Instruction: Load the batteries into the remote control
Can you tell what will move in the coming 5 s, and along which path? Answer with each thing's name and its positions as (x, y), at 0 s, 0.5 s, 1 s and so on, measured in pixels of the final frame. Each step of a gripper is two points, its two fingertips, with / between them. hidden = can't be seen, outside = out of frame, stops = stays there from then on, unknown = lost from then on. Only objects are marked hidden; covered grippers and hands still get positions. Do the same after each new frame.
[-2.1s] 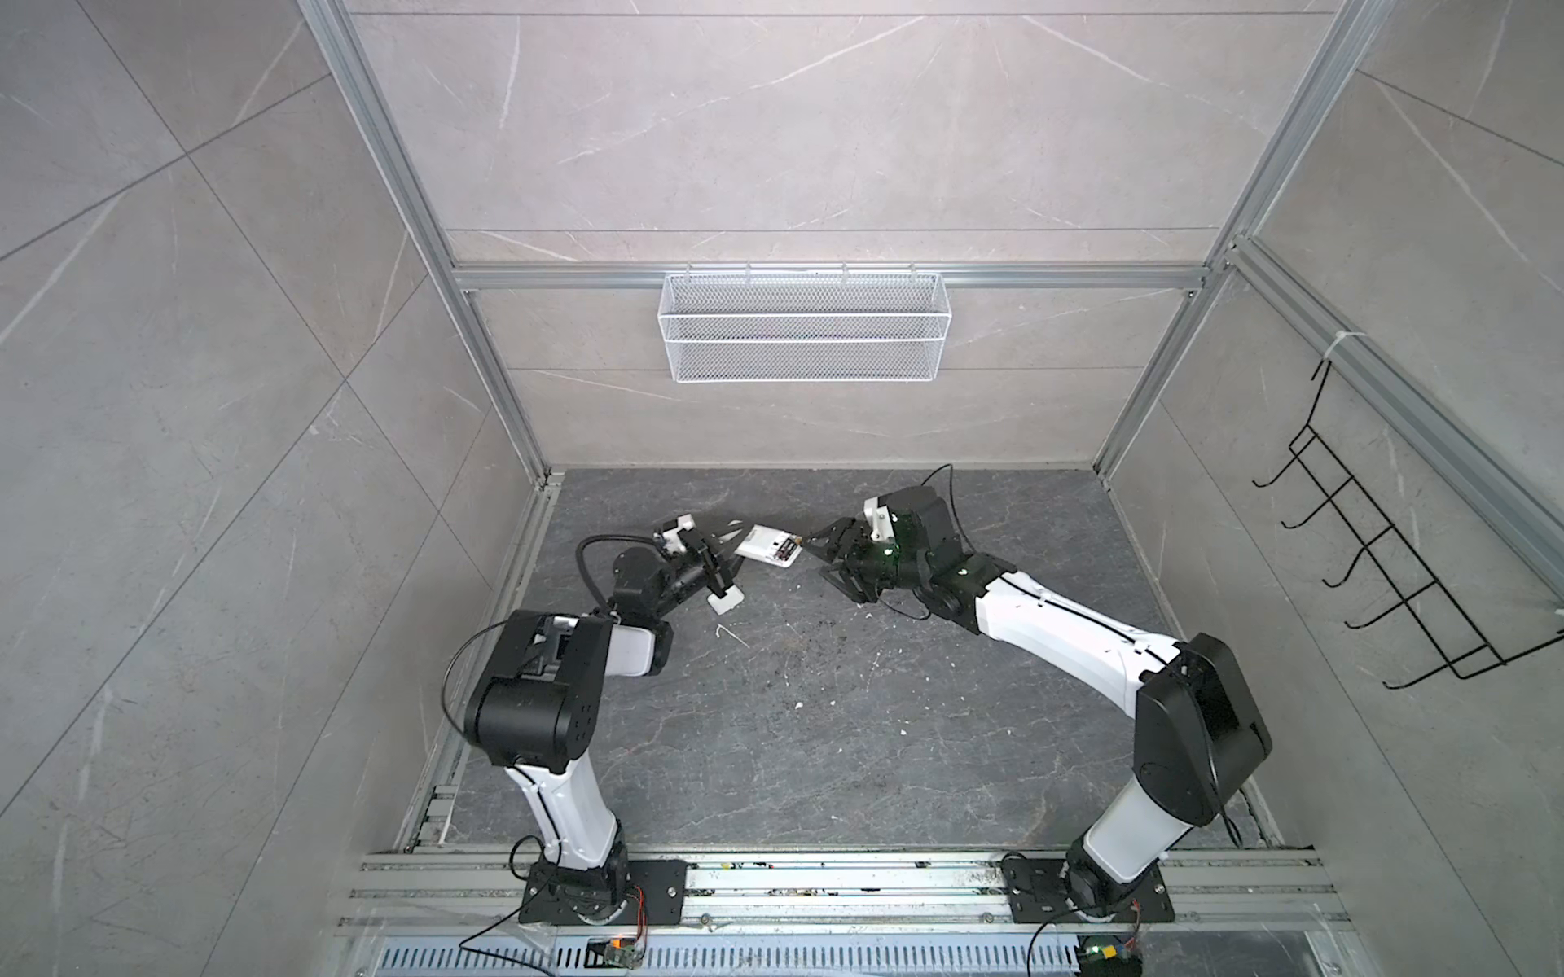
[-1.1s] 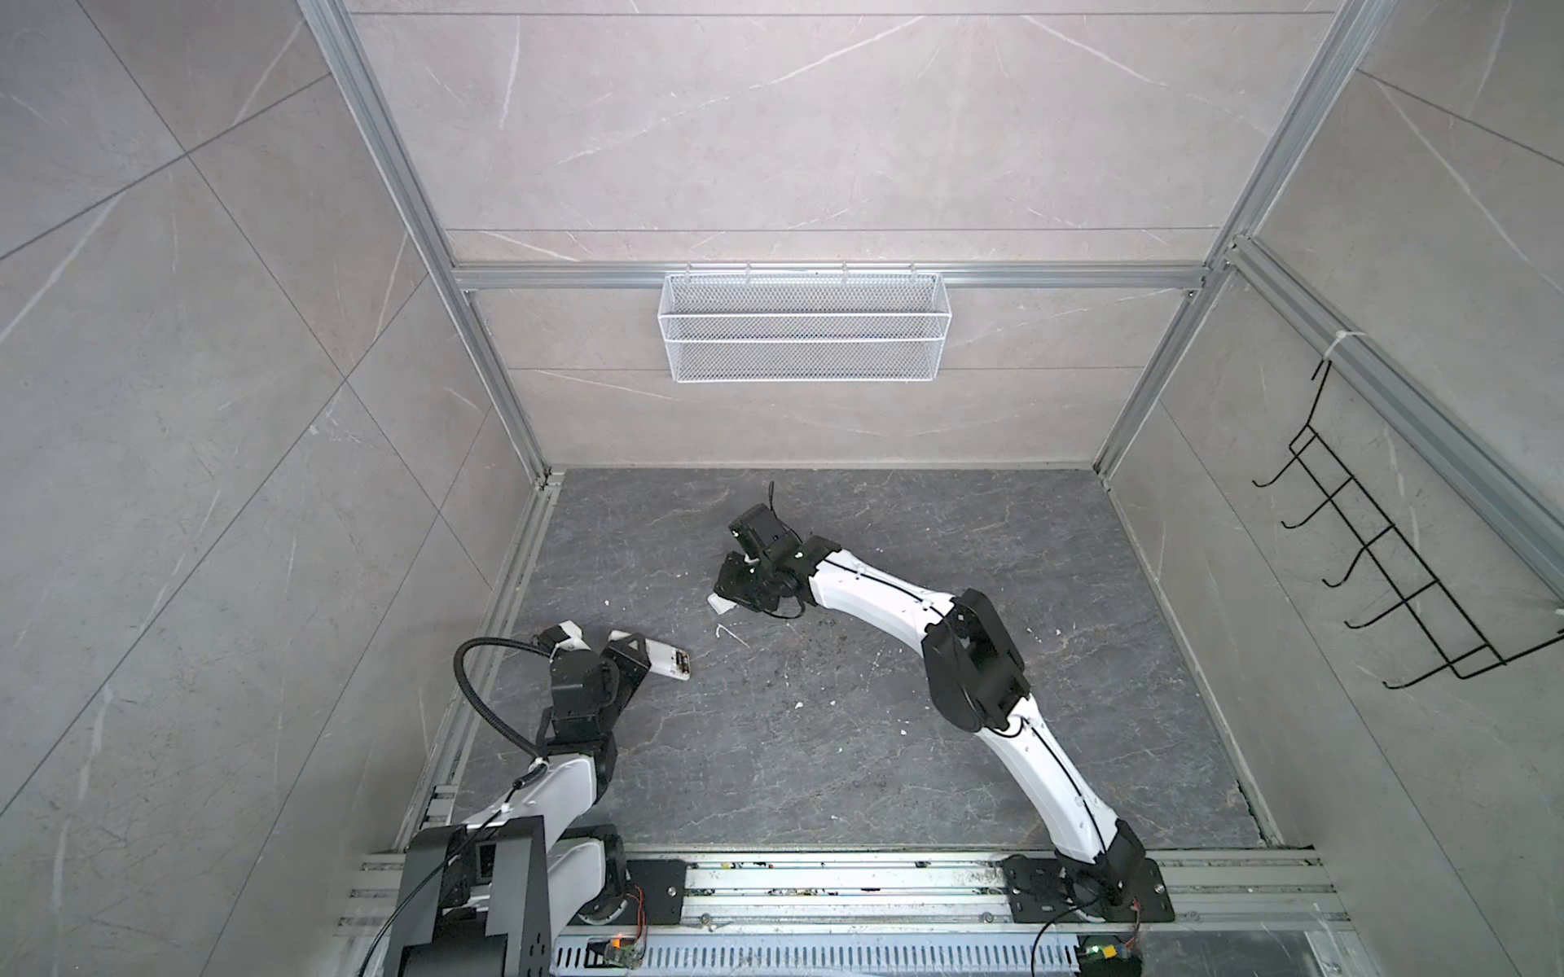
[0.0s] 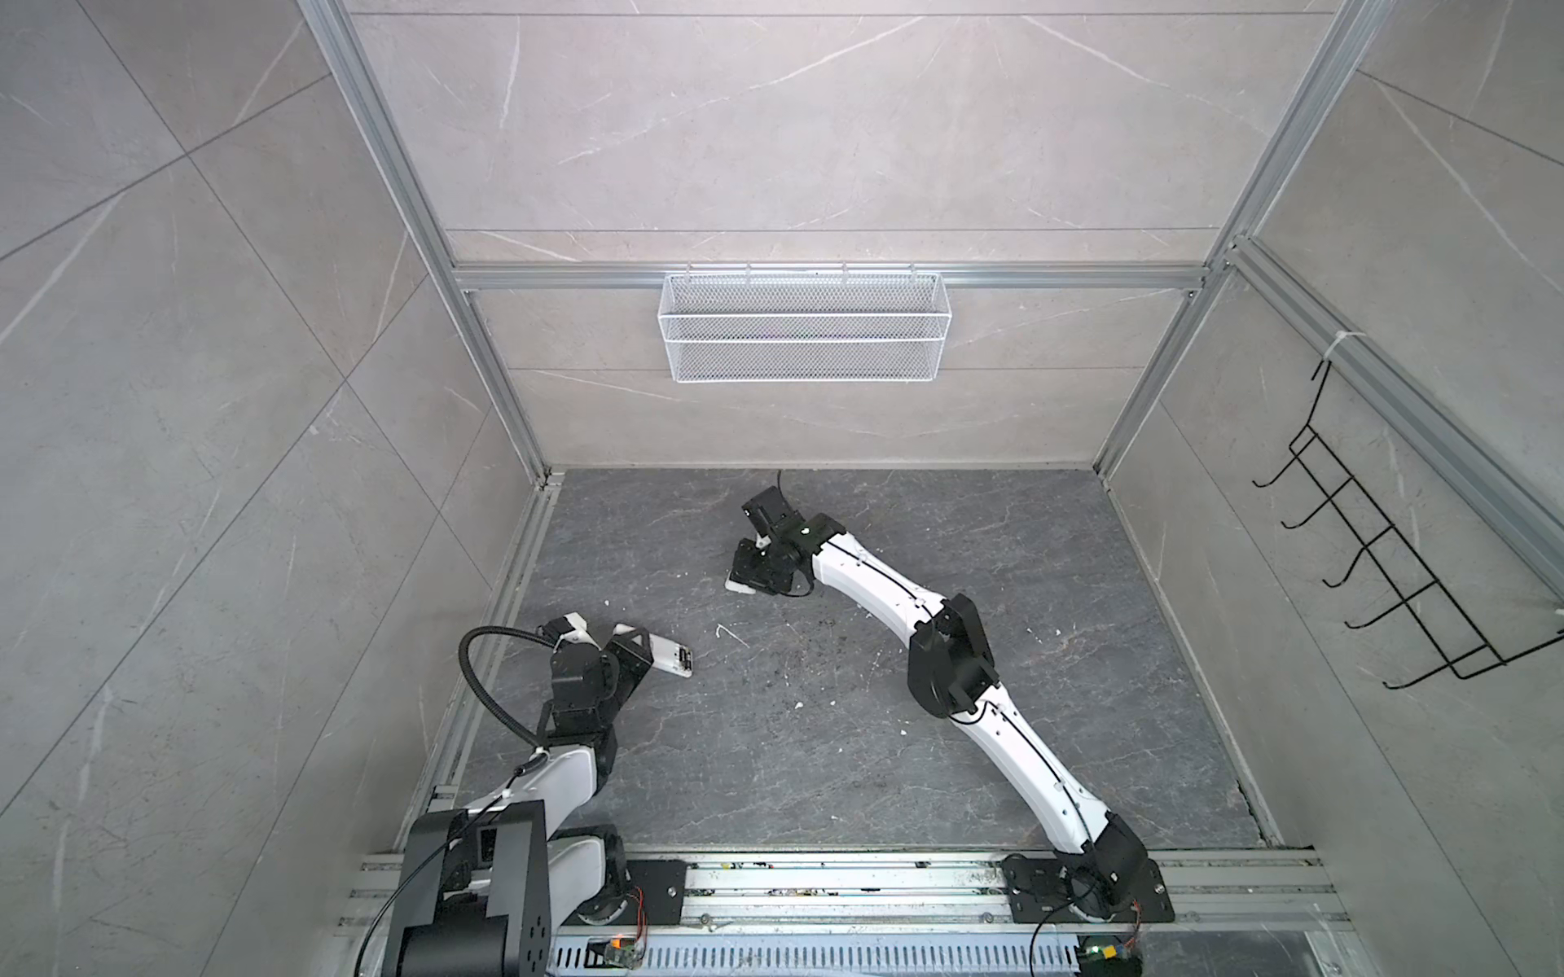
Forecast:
robot's right gripper: (730, 577)/(748, 582) (712, 579)/(732, 584) (688, 566)/(710, 572) (694, 572)/(717, 578) (709, 578)/(731, 583) (741, 594)/(765, 599) (738, 547)/(759, 552) (744, 566)/(766, 571) (742, 565)/(764, 570) (738, 570)/(759, 575) (753, 591)/(774, 594)

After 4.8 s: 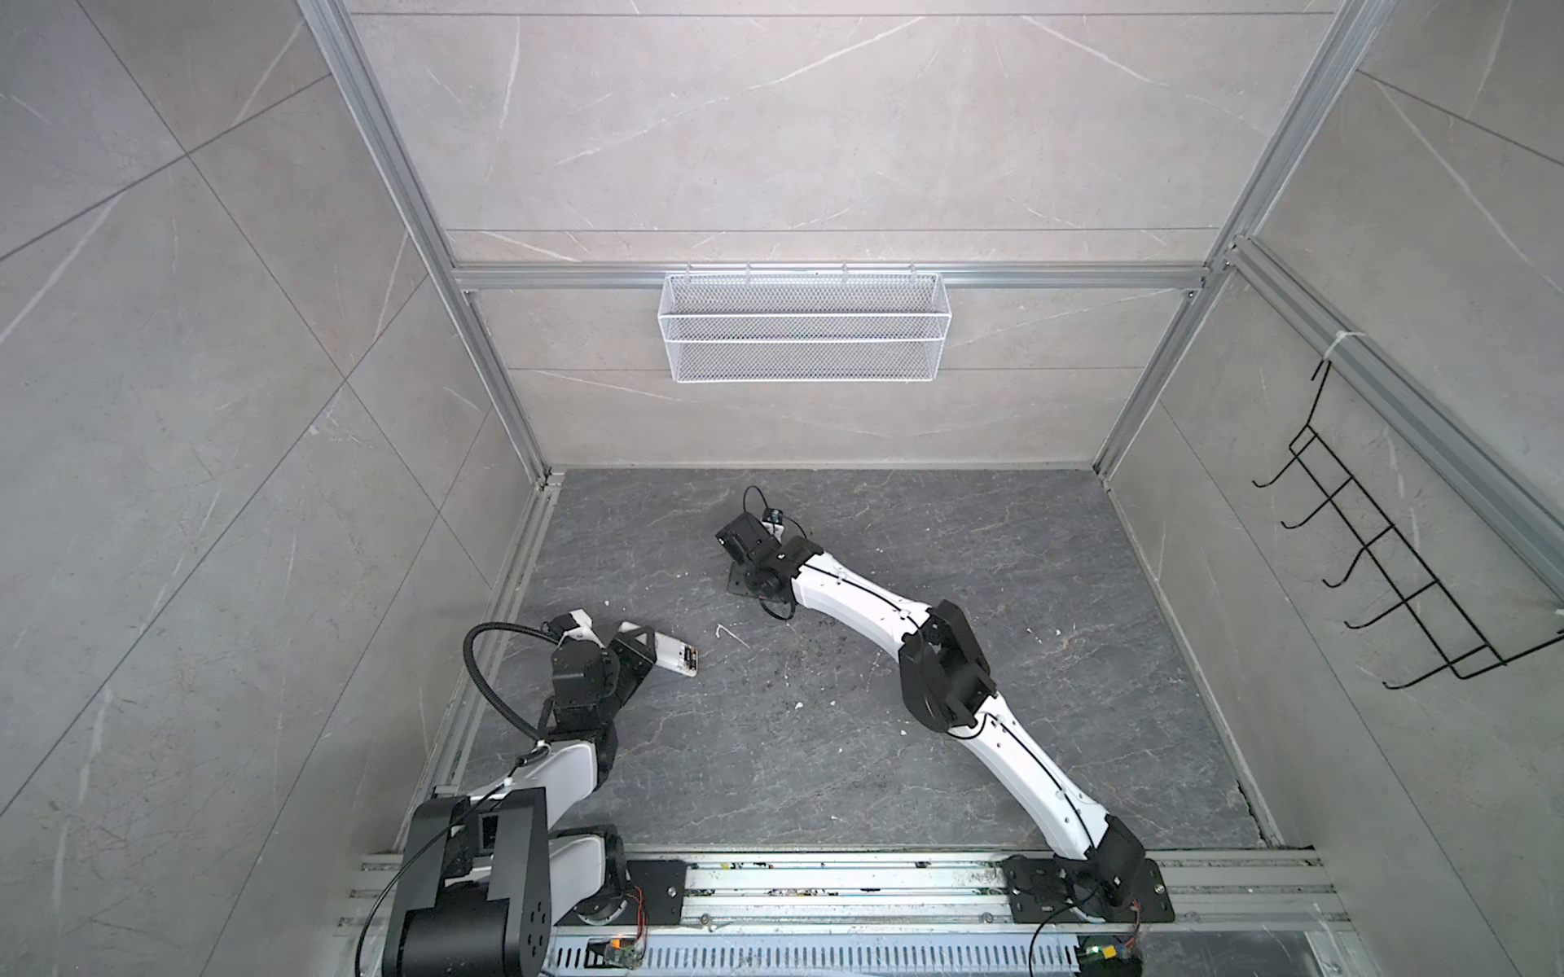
white remote control: (657, 650) (657, 650) (657, 650) (657, 650) (657, 650) (692, 617) (736, 576) (765, 557) (777, 547) stops
white battery cover: hidden hidden hidden hidden hidden hidden (853, 552) (828, 546) (806, 532) (797, 540) (796, 542)
robot's left gripper: (646, 638)/(650, 632) (646, 638)/(650, 632) (646, 638)/(650, 632) (646, 638)/(650, 632) (646, 638)/(650, 632) (660, 630)/(664, 624) (723, 562)/(724, 557) (759, 544)/(758, 537) (768, 538)/(766, 531) stops
robot's right gripper: (742, 578)/(763, 582) (755, 595)/(776, 597) (750, 590)/(768, 590) (757, 594)/(770, 593) (764, 595)/(766, 595) (766, 584)/(767, 584) (846, 537)/(847, 538) (823, 523)/(824, 524) (804, 518)/(805, 519) (793, 528)/(793, 529) (795, 530)/(795, 531)

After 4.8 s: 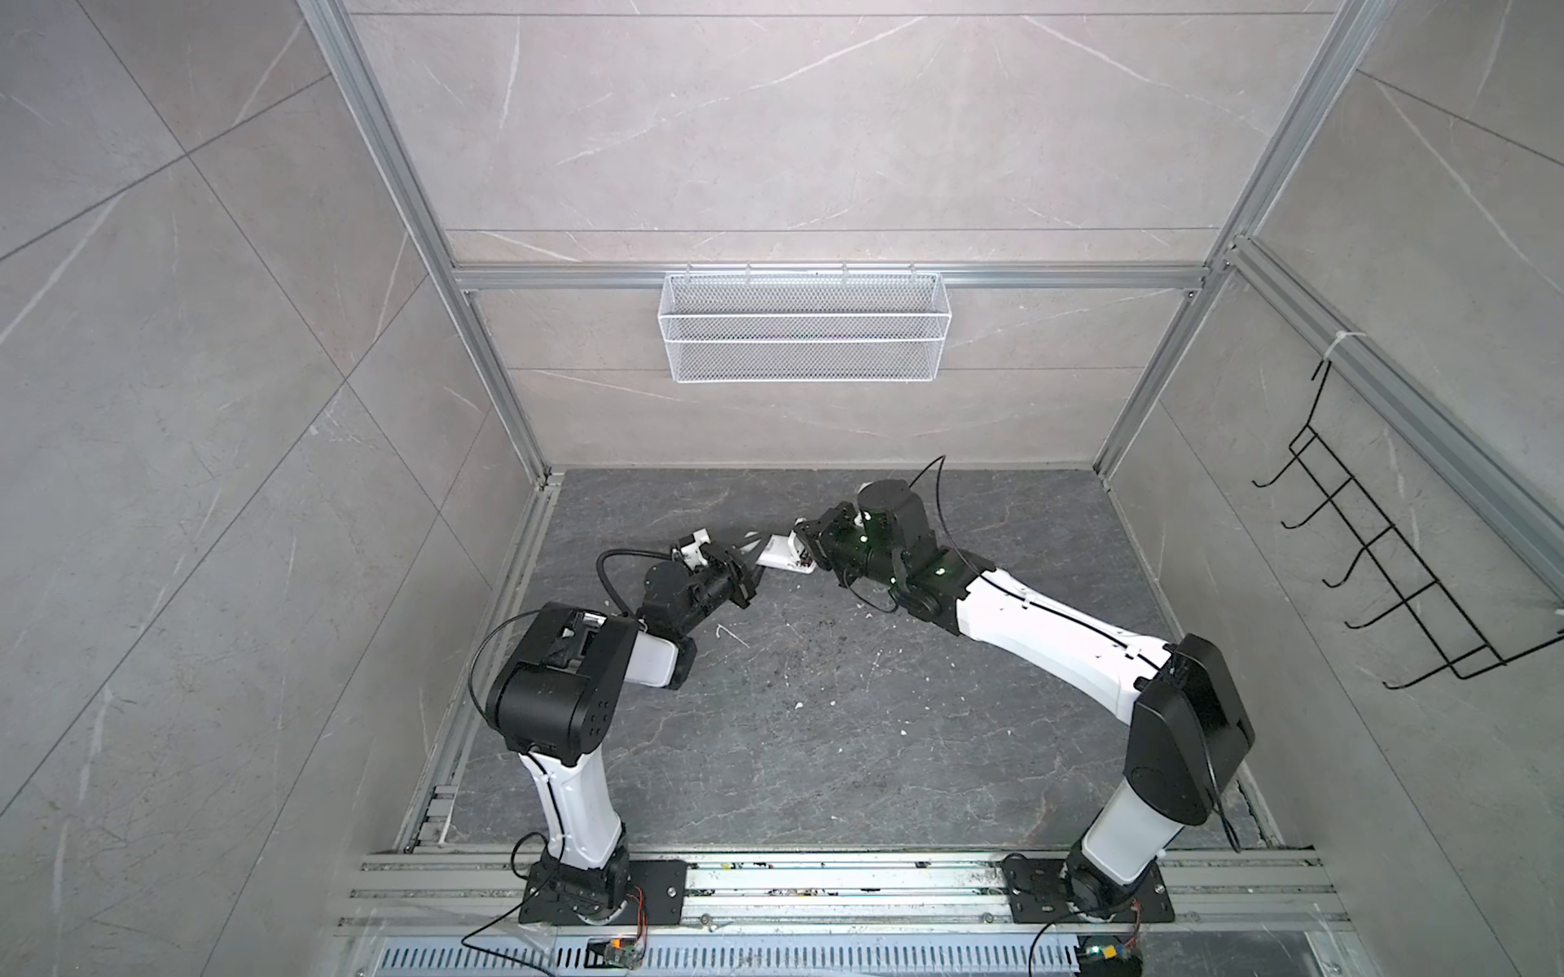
robot's left gripper: (772, 542)/(770, 535) (771, 544)/(768, 536) (768, 542)/(765, 535) (760, 544)/(757, 536) (759, 545)/(756, 537) (756, 544)/(753, 537) (748, 539)/(745, 531) (745, 528)/(742, 520) (745, 531)/(741, 524) (744, 536)/(741, 529) (746, 544)/(743, 537)
robot's right gripper: (796, 528)/(796, 529) (791, 530)/(792, 531) (787, 527)/(788, 528) (783, 531)/(784, 533) (784, 536)/(785, 537) (787, 539)/(788, 540) (791, 544)/(791, 545) (795, 559)/(796, 560) (802, 555)/(819, 575) (794, 552)/(812, 573) (770, 554)/(790, 576)

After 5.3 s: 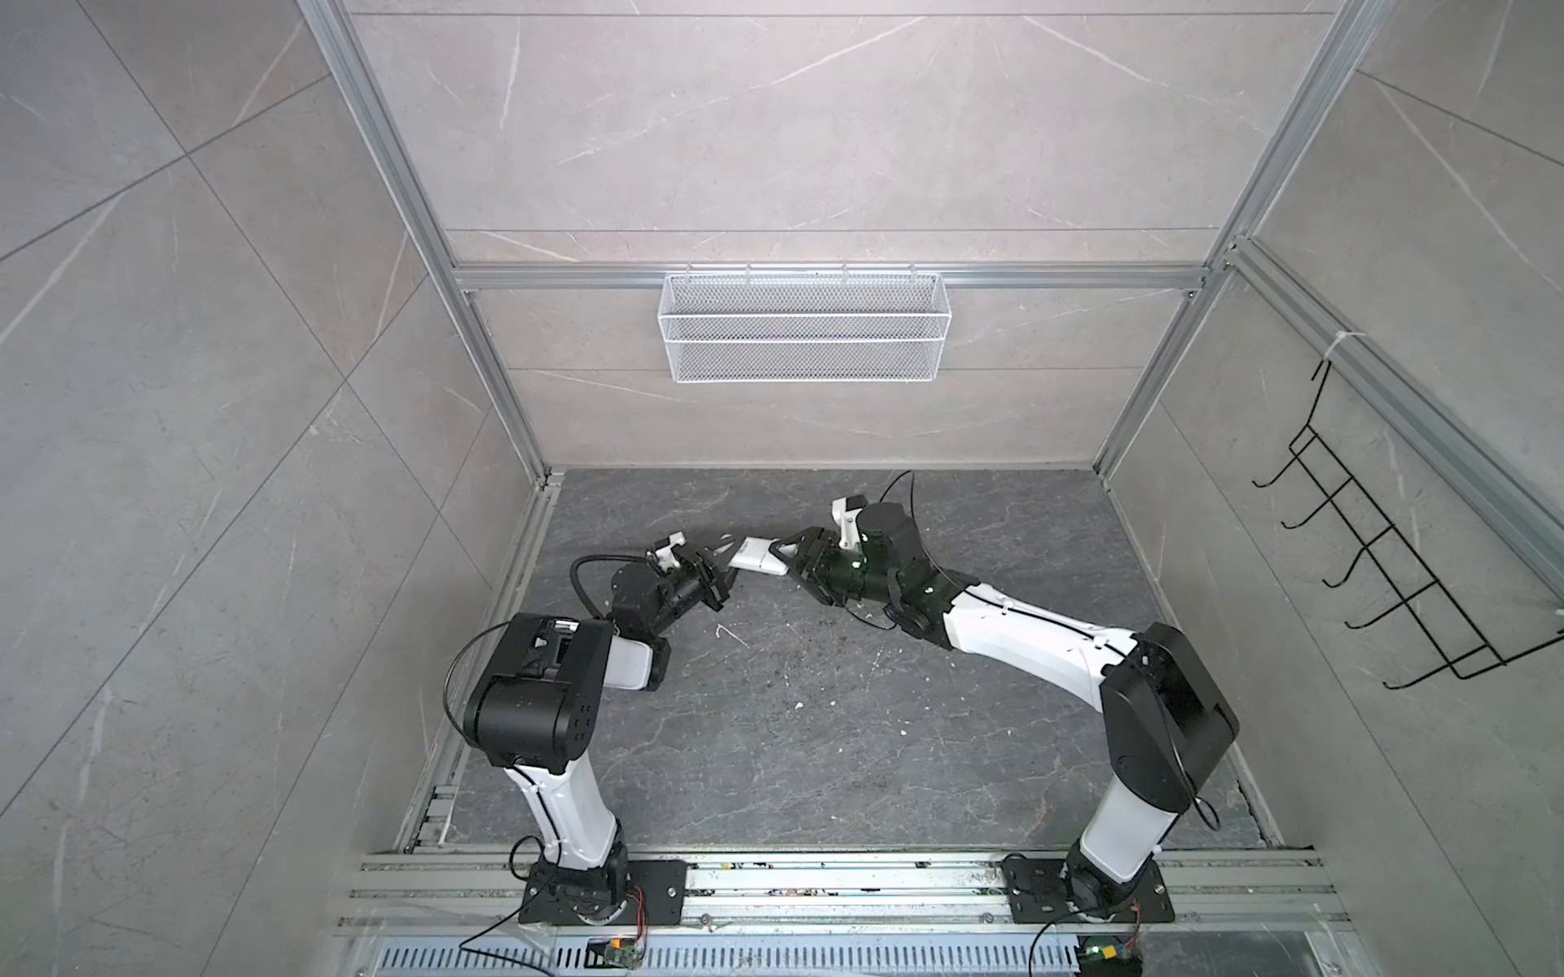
robot's right gripper: (770, 548)/(787, 568) (774, 552)/(783, 564) (778, 553)/(785, 564) (776, 551)/(792, 574) (817, 548)/(843, 569) (834, 588)/(863, 600) (812, 579)/(842, 587) (812, 583)/(842, 591) (823, 568)/(852, 584) (791, 543)/(804, 562) (794, 550)/(800, 560)

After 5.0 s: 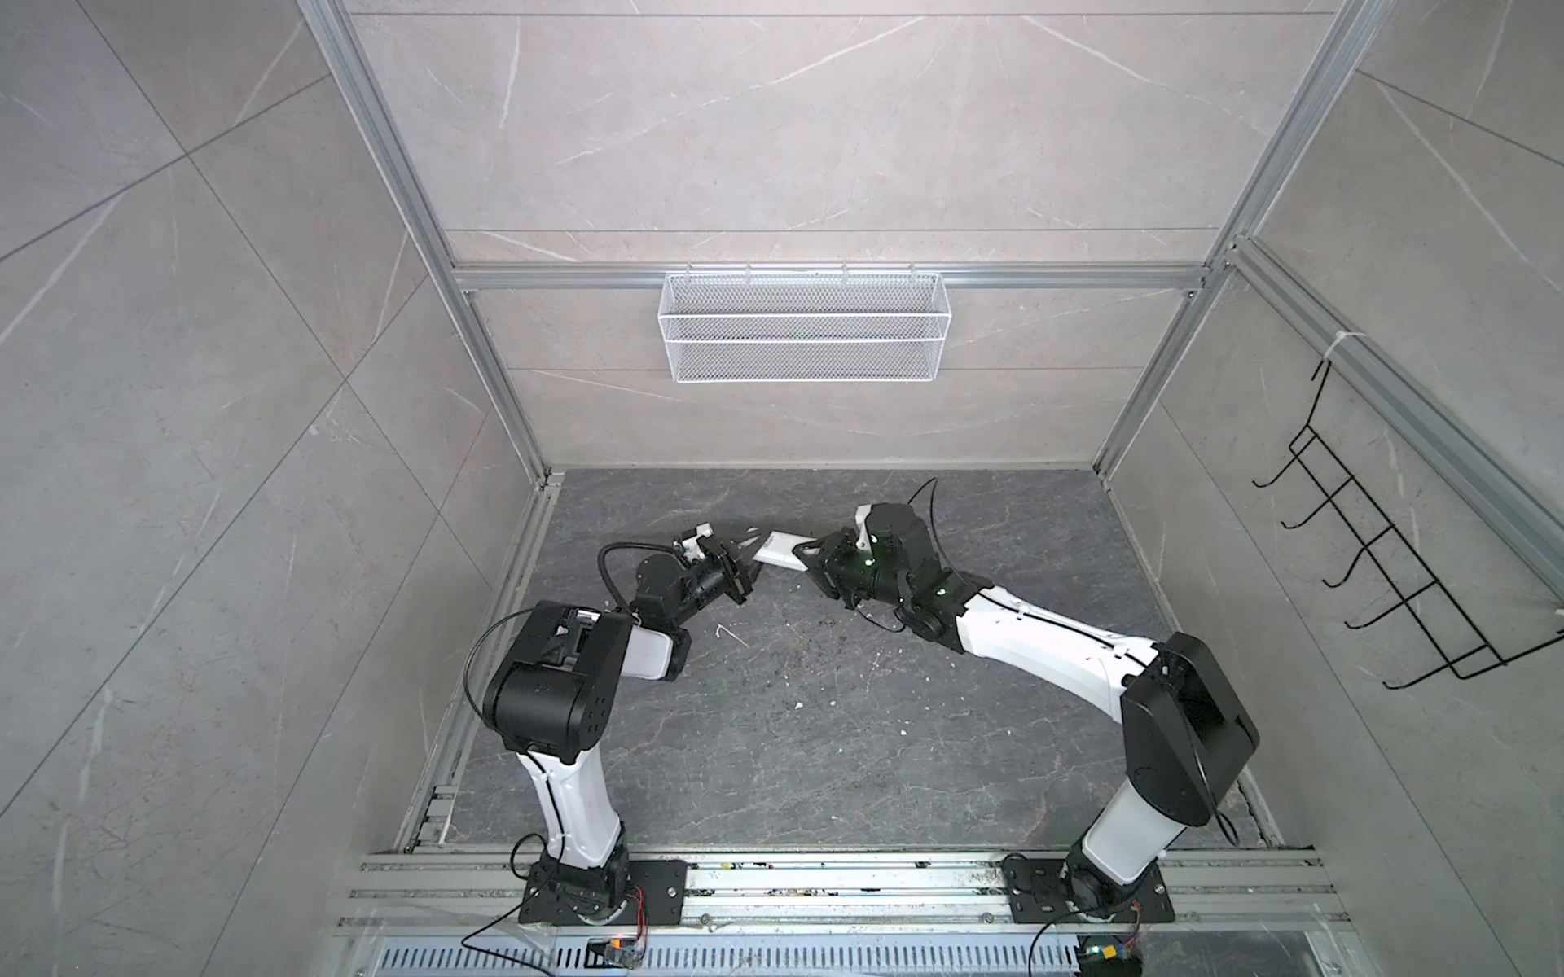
white remote control: (775, 550) (779, 548) (783, 548) (787, 550) (787, 550) (789, 551) (793, 553) (797, 557) (803, 559) (812, 557) (819, 556)
white battery cover: (799, 554) (803, 552) (808, 554) (811, 556) (811, 554) (813, 556) (819, 562) (823, 567) (827, 569) (836, 566) (843, 566)
robot's left gripper: (775, 540)/(772, 532) (775, 537)/(772, 530) (784, 539)/(781, 531) (784, 539)/(782, 531) (786, 540)/(783, 532) (786, 540)/(784, 533) (787, 542)/(785, 535) (789, 544)/(788, 537) (796, 546)/(795, 540) (810, 542)/(810, 535) (814, 543)/(812, 536)
robot's right gripper: (794, 550)/(800, 560) (795, 545)/(799, 555) (805, 539)/(816, 561) (809, 541)/(816, 557) (809, 544)/(811, 552) (807, 544)/(814, 559) (833, 547)/(853, 566) (868, 583)/(897, 594) (851, 584)/(881, 592) (848, 590)/(878, 597) (854, 597)/(885, 603)

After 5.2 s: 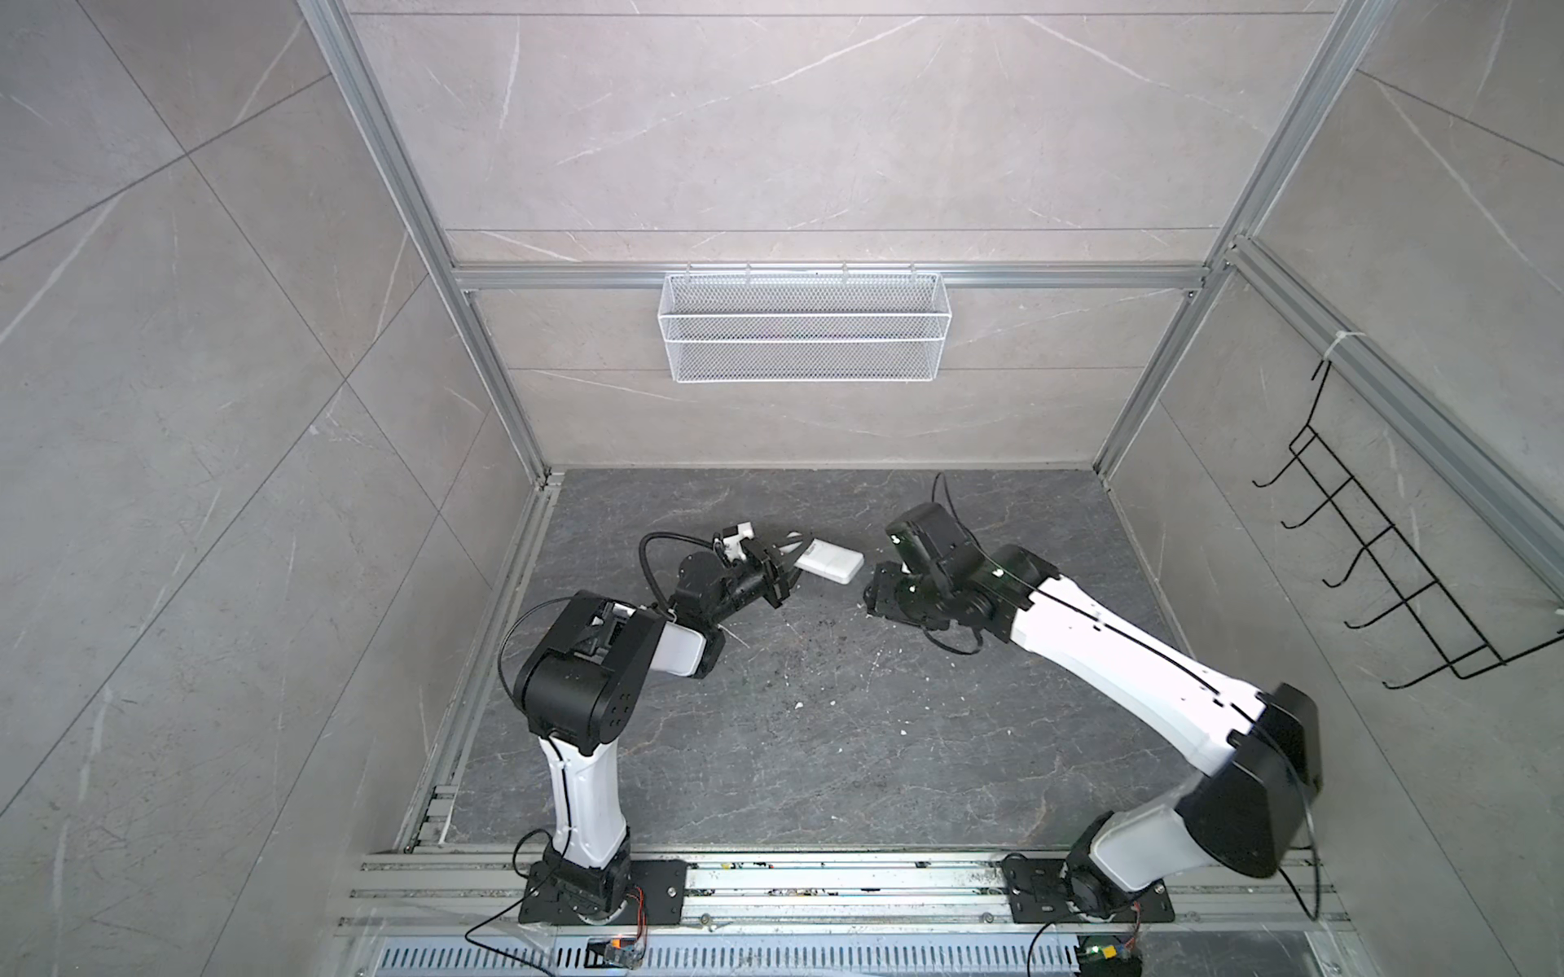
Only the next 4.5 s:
robot's right gripper: (865, 594)/(895, 602) (849, 553)/(867, 575) (840, 548)/(850, 566) (841, 551)/(845, 558) (842, 549)/(850, 565) (850, 552)/(865, 573) (871, 567)/(895, 579) (874, 587)/(894, 591) (864, 583)/(883, 587) (858, 592)/(877, 596)

